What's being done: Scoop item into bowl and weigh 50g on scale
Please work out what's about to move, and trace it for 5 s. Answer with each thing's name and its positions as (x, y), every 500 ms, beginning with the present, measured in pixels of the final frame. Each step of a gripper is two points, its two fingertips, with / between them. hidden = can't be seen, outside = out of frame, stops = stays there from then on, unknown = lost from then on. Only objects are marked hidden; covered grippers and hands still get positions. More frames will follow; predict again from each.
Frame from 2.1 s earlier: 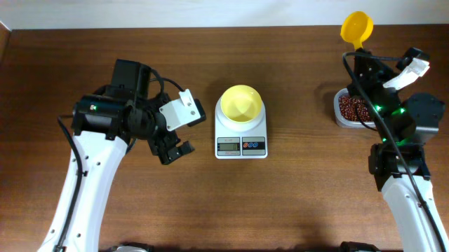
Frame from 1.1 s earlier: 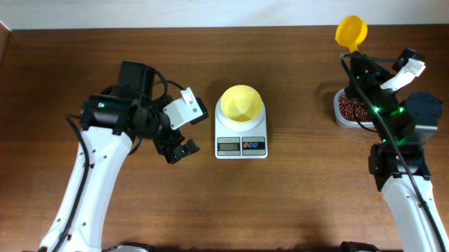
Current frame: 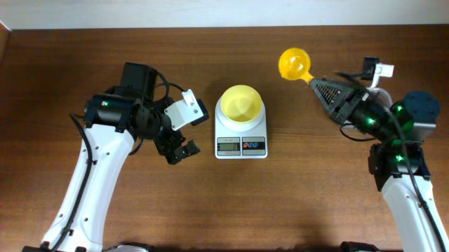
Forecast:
yellow measuring scoop: (297, 67) (302, 74) (313, 75) (364, 86) hidden hidden (358, 110) (357, 109) (358, 109) (357, 111) (367, 110)
robot's right gripper: (313, 82)/(313, 82) (313, 87)/(313, 87) (325, 87)/(325, 87) (369, 93)/(369, 93) (379, 112)/(379, 112) (367, 112)/(367, 112) (359, 113)/(359, 113) (360, 115)/(361, 115) (358, 118)/(358, 118) (357, 118)/(357, 118) (372, 118)/(372, 119)

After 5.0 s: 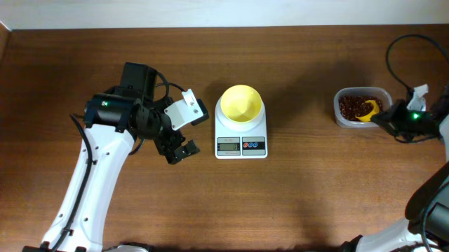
yellow measuring scoop: (367, 110) (365, 107) (372, 106) (370, 97) (339, 92) (293, 91) (263, 88) (261, 85) (260, 84) (257, 84) (249, 87)
robot's right gripper: (372, 118)/(372, 119) (370, 116)/(370, 116) (378, 115)/(378, 115) (379, 108)/(379, 108) (341, 100)/(341, 101) (295, 101)/(295, 101) (275, 100)/(275, 100) (269, 98)/(269, 97) (271, 96)/(272, 96) (273, 94)/(273, 94) (263, 98)/(263, 98)

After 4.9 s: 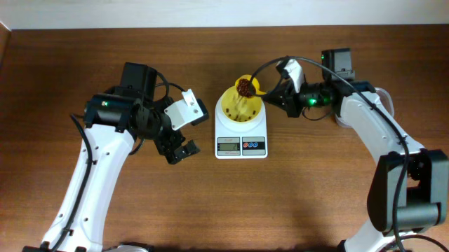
yellow measuring scoop: (249, 87) (247, 90) (246, 90) (247, 89) (247, 88) (248, 83) (252, 69) (273, 41) (281, 46) (284, 43) (300, 36)
robot's right gripper: (264, 98)/(264, 98) (263, 99)/(263, 99) (262, 99)/(262, 99) (263, 98)/(263, 98) (264, 98)/(264, 98) (266, 91)/(266, 91) (263, 80)/(263, 80) (298, 58)/(298, 58) (299, 60)/(299, 60) (303, 59)/(303, 59) (303, 59)/(303, 59)

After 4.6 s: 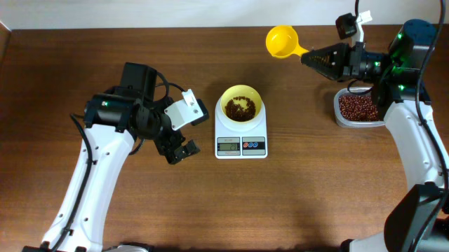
yellow measuring scoop: (285, 43) (304, 35) (326, 35) (356, 59) hidden (375, 109) (369, 109) (360, 111) (350, 112) stops
robot's right gripper: (303, 58)/(303, 58) (303, 56)/(303, 56) (331, 51)/(331, 51) (363, 87)/(363, 87) (382, 105)/(383, 105) (372, 110)/(372, 110) (368, 121)/(368, 121) (344, 112)/(344, 112) (344, 111)/(344, 111) (344, 110)/(344, 111) (350, 110)/(350, 110)

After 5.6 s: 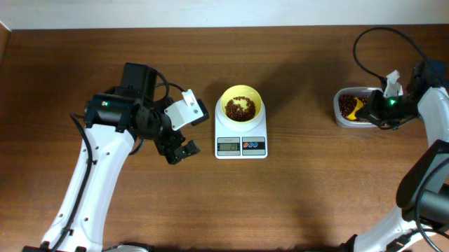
yellow measuring scoop: (354, 109) (356, 110) (361, 109) (366, 106) (370, 102) (345, 91) (289, 86) (258, 85) (256, 80) (256, 77) (255, 76)
robot's right gripper: (356, 115)/(356, 115) (361, 120)/(361, 120) (369, 118)/(369, 118) (370, 118)/(370, 118) (376, 112)/(376, 112) (356, 99)/(356, 100) (298, 98)/(298, 98) (269, 97)/(269, 97) (269, 92)/(269, 92) (270, 89)/(270, 89) (270, 87)/(270, 87)

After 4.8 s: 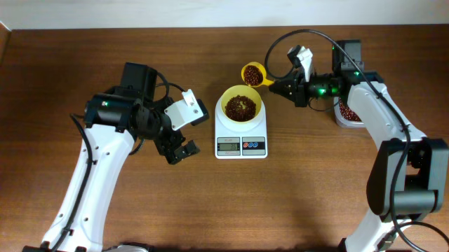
yellow measuring scoop: (256, 76) (254, 76) (251, 76) (249, 76) (250, 78) stops

